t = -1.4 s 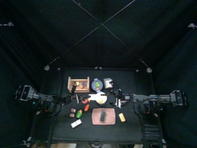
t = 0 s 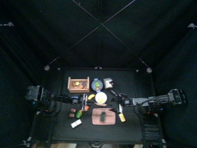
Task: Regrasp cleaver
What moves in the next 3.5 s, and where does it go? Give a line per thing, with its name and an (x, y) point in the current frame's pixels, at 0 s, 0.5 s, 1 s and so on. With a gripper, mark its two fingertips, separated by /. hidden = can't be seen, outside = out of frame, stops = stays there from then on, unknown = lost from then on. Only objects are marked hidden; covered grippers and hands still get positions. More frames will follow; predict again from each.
right gripper: (109, 102)/(109, 110) (109, 102)/(108, 110) (108, 104)/(107, 108) (107, 105)/(106, 107) (106, 106)/(106, 107) (106, 105)/(106, 106) (107, 105)/(107, 107) (108, 107)/(108, 108)

